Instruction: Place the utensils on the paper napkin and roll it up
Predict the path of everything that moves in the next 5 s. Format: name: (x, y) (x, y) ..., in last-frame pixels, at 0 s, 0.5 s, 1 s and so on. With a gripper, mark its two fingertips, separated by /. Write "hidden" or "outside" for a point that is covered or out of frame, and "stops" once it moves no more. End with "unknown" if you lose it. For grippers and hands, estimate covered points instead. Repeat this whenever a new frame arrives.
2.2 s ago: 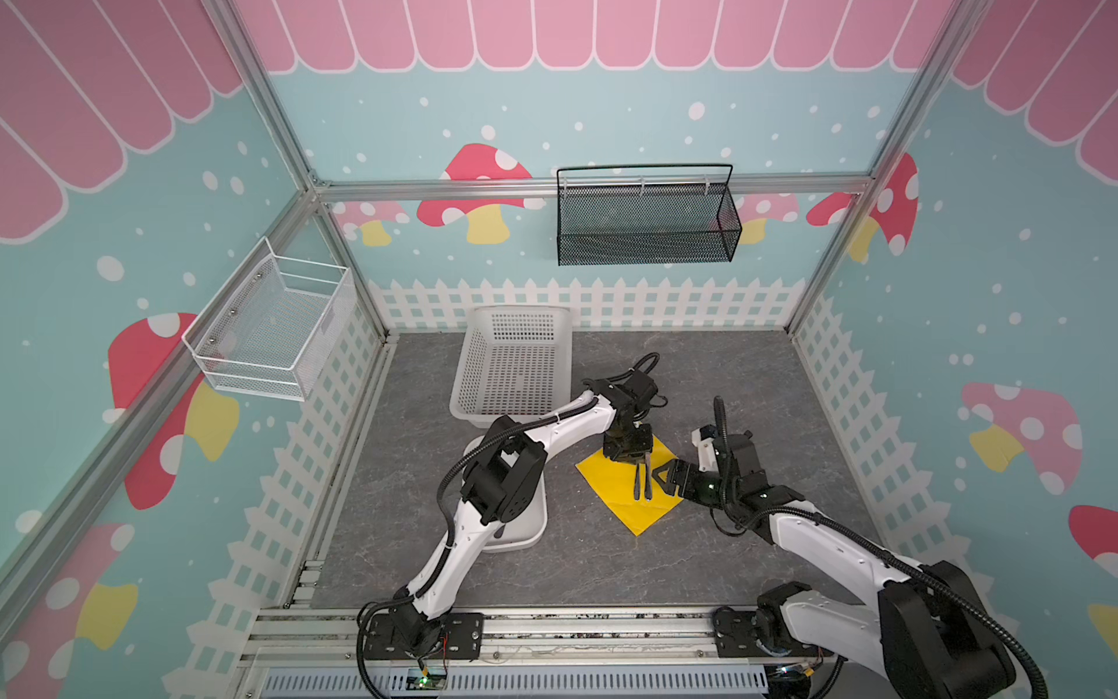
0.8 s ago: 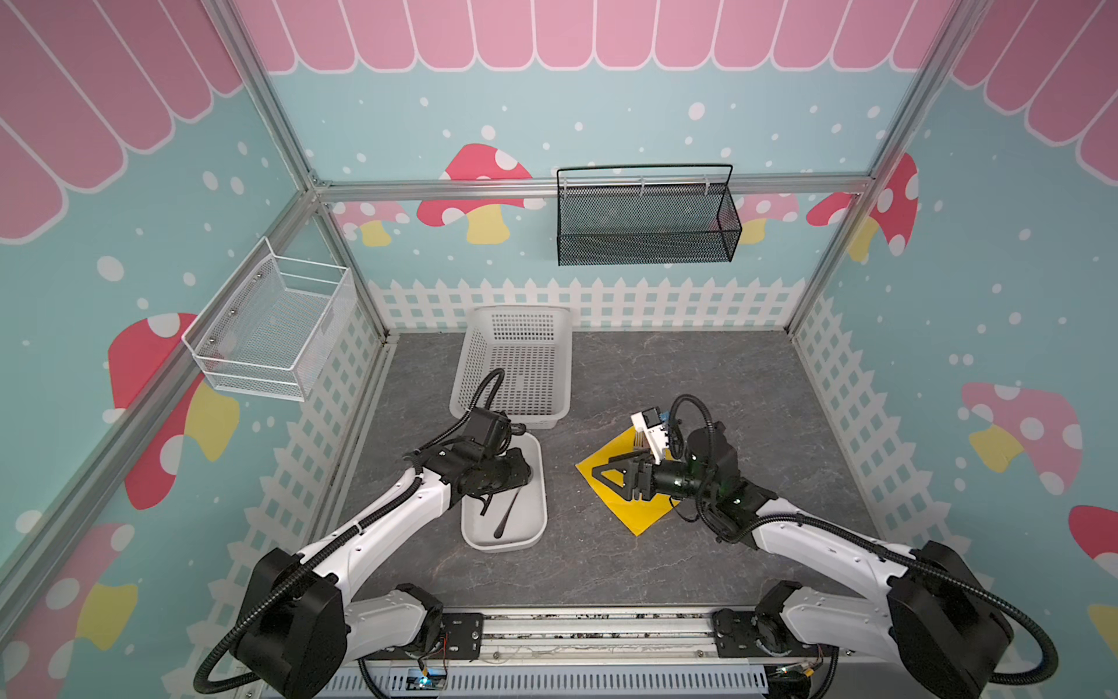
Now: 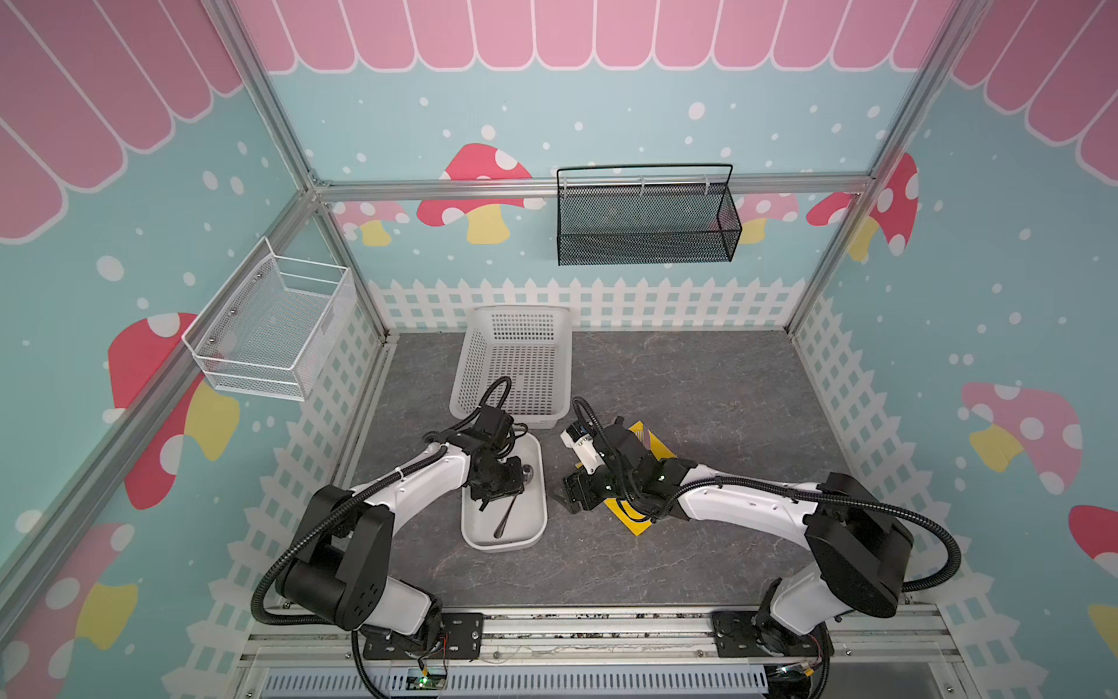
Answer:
metal spoon: (514, 500) (514, 500) (517, 500) (517, 500) (518, 498) (518, 498) (516, 493) (540, 476) (578, 471) (601, 495) (601, 495)
robot's left gripper: (507, 493)/(522, 489) (512, 501)/(527, 499) (516, 498)/(520, 497) (513, 498)/(520, 496) (517, 495)/(522, 495) (518, 495)/(520, 495) (511, 491)/(514, 490) (542, 468)/(544, 468) (613, 462)/(615, 463) (609, 478)/(617, 479) (601, 485)/(611, 488)
robot's right gripper: (549, 491)/(575, 474) (555, 490)/(583, 473) (559, 489)/(588, 471) (560, 488)/(589, 470) (563, 487)/(593, 470) (566, 486)/(596, 469) (570, 471)/(602, 454) (607, 454)/(641, 448) (642, 457)/(674, 464) stops

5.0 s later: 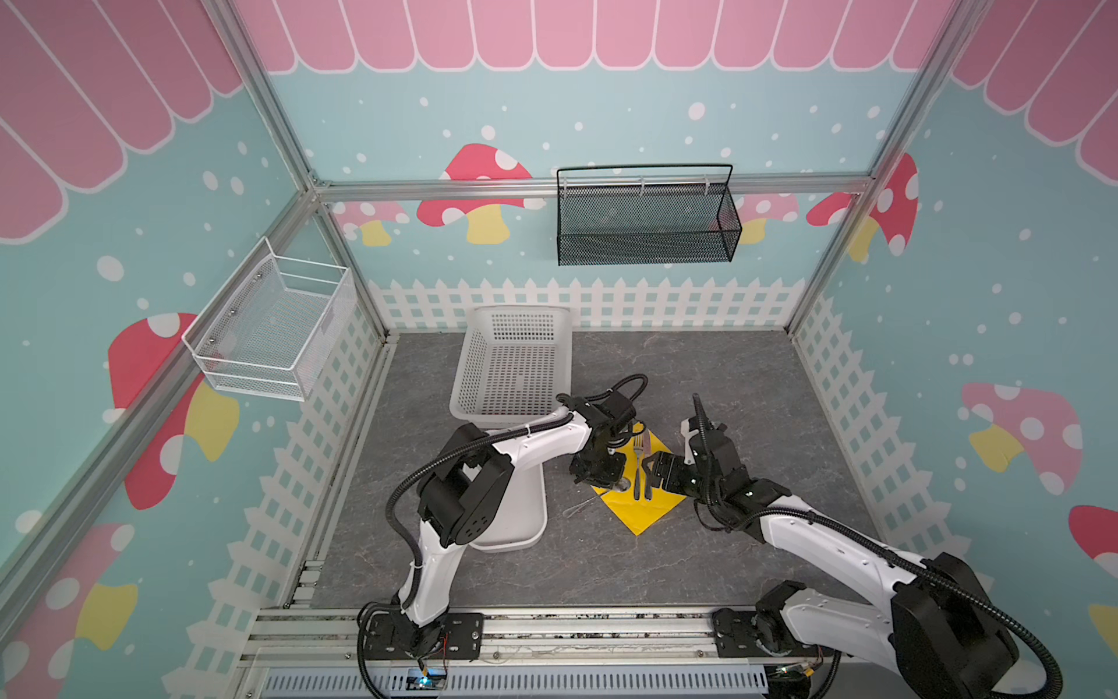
metal spoon: (601, 495) (601, 495) (601, 495) (605, 496) (608, 500) (608, 500) (608, 501) (608, 502) (609, 503) (610, 499) (613, 472)
robot's left gripper: (601, 485)/(611, 488) (608, 484)/(618, 486) (612, 486)/(619, 487) (615, 487)/(617, 487) (602, 492)/(610, 495) (599, 497)/(608, 500) (609, 494)/(617, 499) (610, 494)/(619, 499) (613, 497)/(616, 499) (614, 494)/(614, 494) (611, 453)/(611, 453)

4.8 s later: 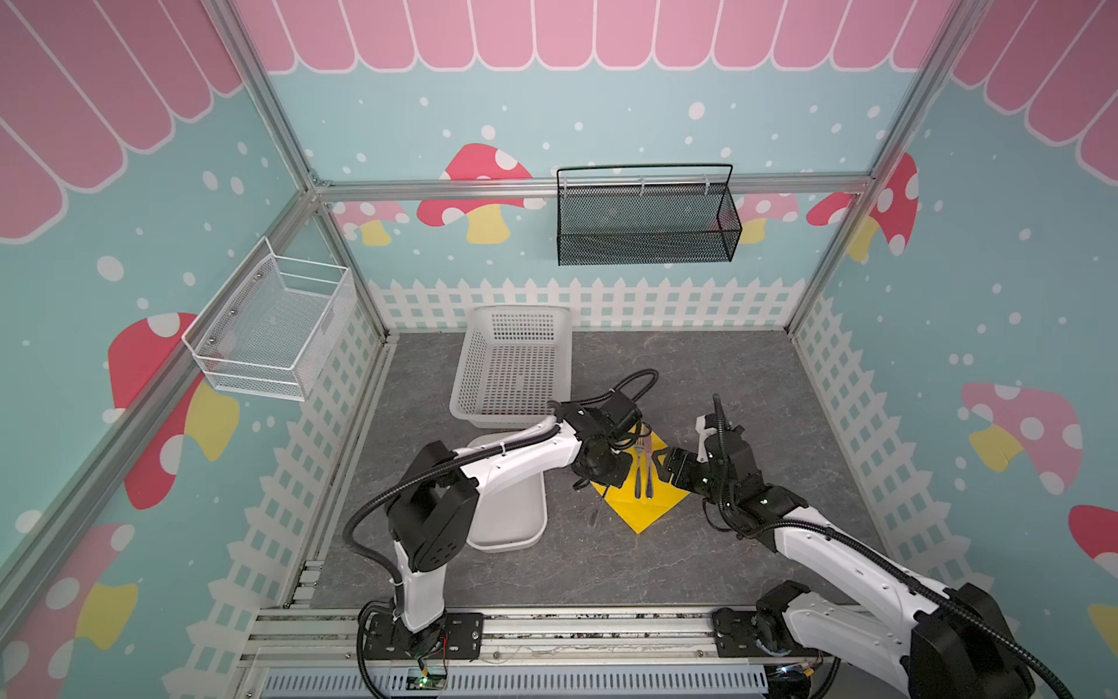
metal spoon: (610, 486) (618, 451) (632, 440) (638, 435) (639, 421) (639, 426) (639, 428) (628, 434) (614, 442) stops
robot's left gripper: (612, 478)/(612, 478) (621, 440)/(621, 440) (633, 428)/(633, 428) (638, 426)/(638, 426) (631, 430)/(639, 427) (637, 428)/(646, 425) (646, 424)/(648, 423) (631, 420)/(631, 420) (618, 421)/(618, 421) (608, 439)/(608, 439) (610, 440)/(610, 440)
robot's right gripper: (654, 455)/(683, 464) (638, 446)/(649, 442) (629, 449)/(628, 448) (629, 447)/(628, 447) (632, 432)/(632, 432) (634, 438)/(634, 438) (632, 440)/(632, 440) (634, 440)/(642, 438) (665, 437)/(681, 438) (631, 474)/(643, 465) (616, 490)/(629, 475)

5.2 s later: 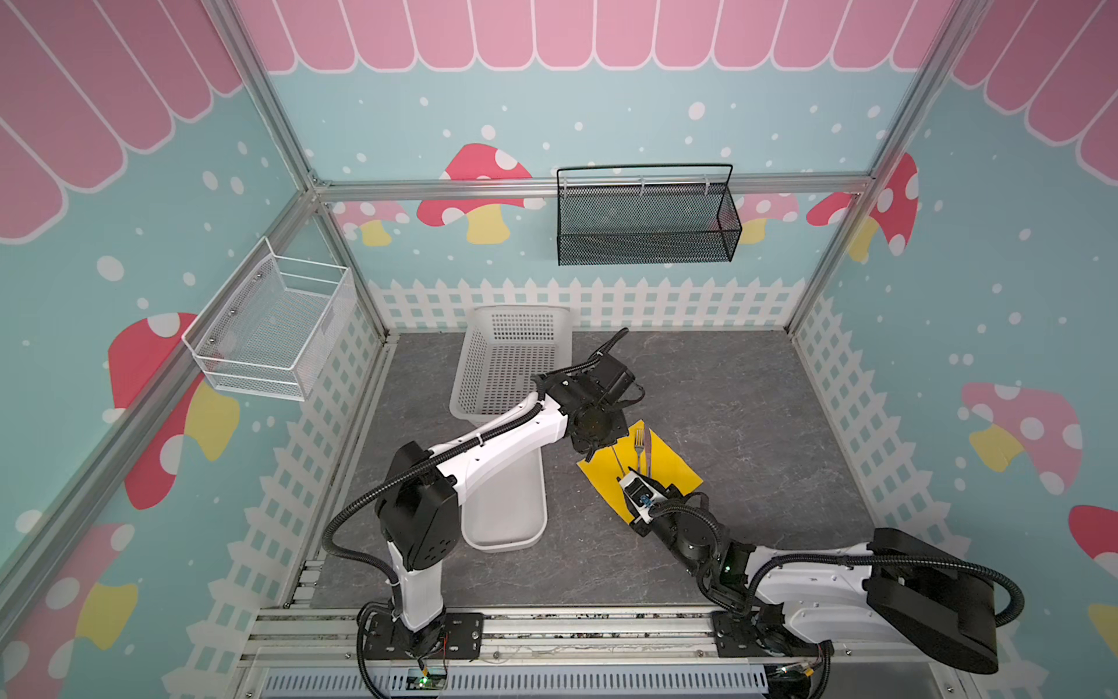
metal spoon: (613, 447) (615, 444) (617, 439) (620, 433) (620, 429) (620, 426) (622, 426) (621, 425) (612, 434) (614, 442) (624, 461)
robot's left gripper: (611, 439)/(611, 439) (613, 436)/(613, 436) (609, 434)/(614, 432) (613, 432)/(624, 424) (624, 421)/(628, 417) (624, 420)/(629, 415) (623, 416)/(627, 413) (625, 412)/(626, 412) (609, 420)/(610, 419) (615, 436)/(615, 436) (625, 458)/(626, 458)
robot's right gripper: (620, 478)/(630, 468) (622, 473)/(630, 466) (629, 463)/(630, 462) (633, 457)/(635, 457) (634, 452)/(636, 451) (636, 447)/(638, 447) (636, 446)/(637, 446) (636, 445)/(637, 444) (638, 448)/(649, 445) (665, 444)/(676, 446) (666, 453)/(676, 456)

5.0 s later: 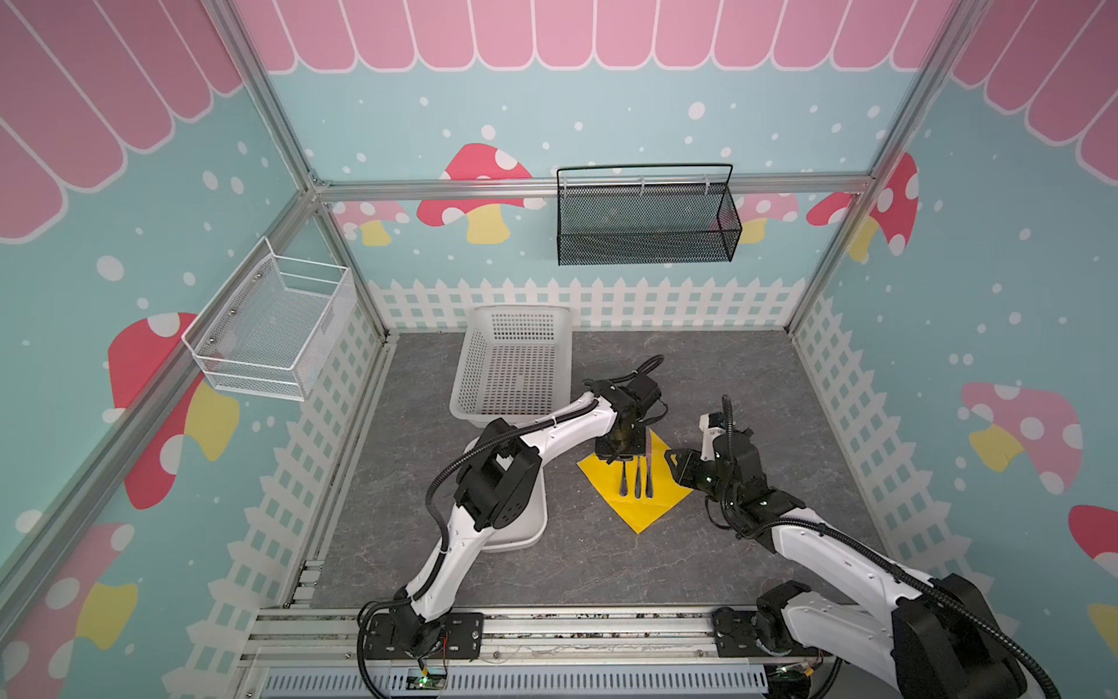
robot's left gripper: (625, 458)/(626, 458) (626, 460)/(628, 460) (625, 460)/(628, 460) (625, 459)/(628, 459) (626, 457)/(629, 457) (620, 450)/(628, 450) (585, 449)/(598, 448) (578, 457)/(593, 458) (589, 484)/(604, 485) stops
robot's right gripper: (666, 453)/(676, 456) (666, 455)/(676, 458) (667, 455)/(677, 459) (667, 456)/(677, 460) (667, 458)/(677, 462) (664, 459)/(676, 463) (652, 471)/(669, 477) (655, 489)/(669, 500) (642, 510)/(655, 520) (630, 534)/(644, 545) (622, 514)/(634, 526)

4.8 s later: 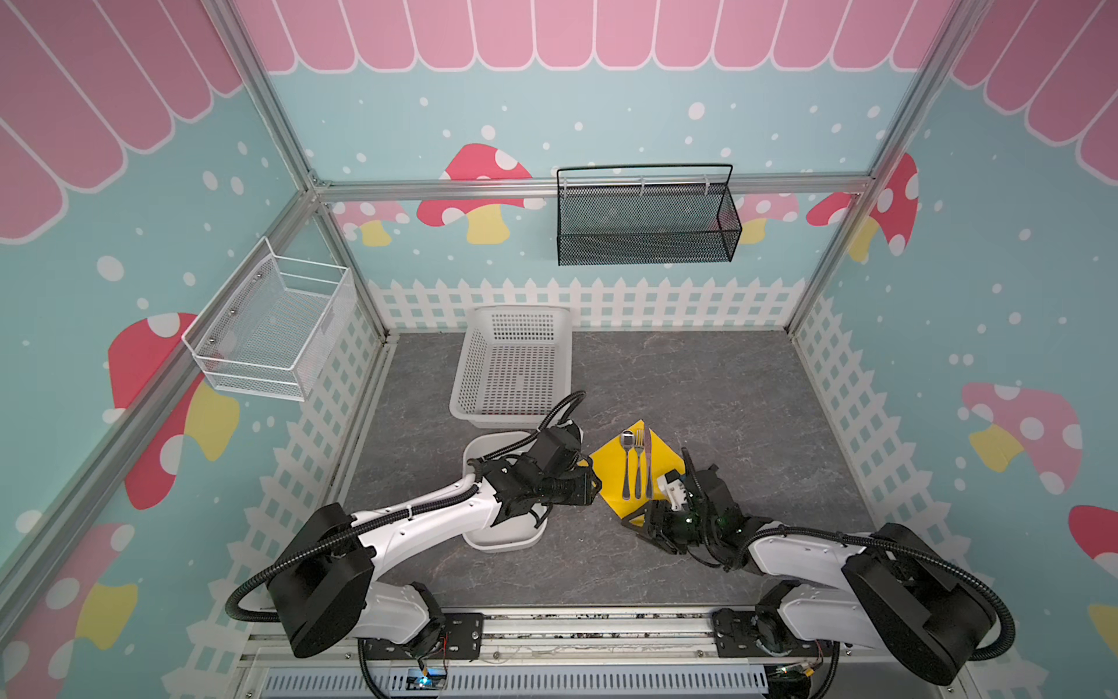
robot's left gripper: (582, 485)/(600, 486) (587, 492)/(604, 493) (600, 497)/(609, 497) (618, 496)/(625, 495) (626, 494)/(632, 494) (623, 497)/(630, 497) (624, 497)/(630, 497) (624, 497)/(630, 497) (627, 491)/(634, 491) (651, 495)/(652, 495) (657, 499)/(657, 499)
robot's right gripper: (623, 522)/(636, 534) (620, 502)/(632, 514) (629, 482)/(640, 494) (637, 481)/(646, 490) (641, 486)/(648, 493) (653, 489)/(659, 492) (654, 493)/(659, 495) (658, 501)/(664, 503) stops

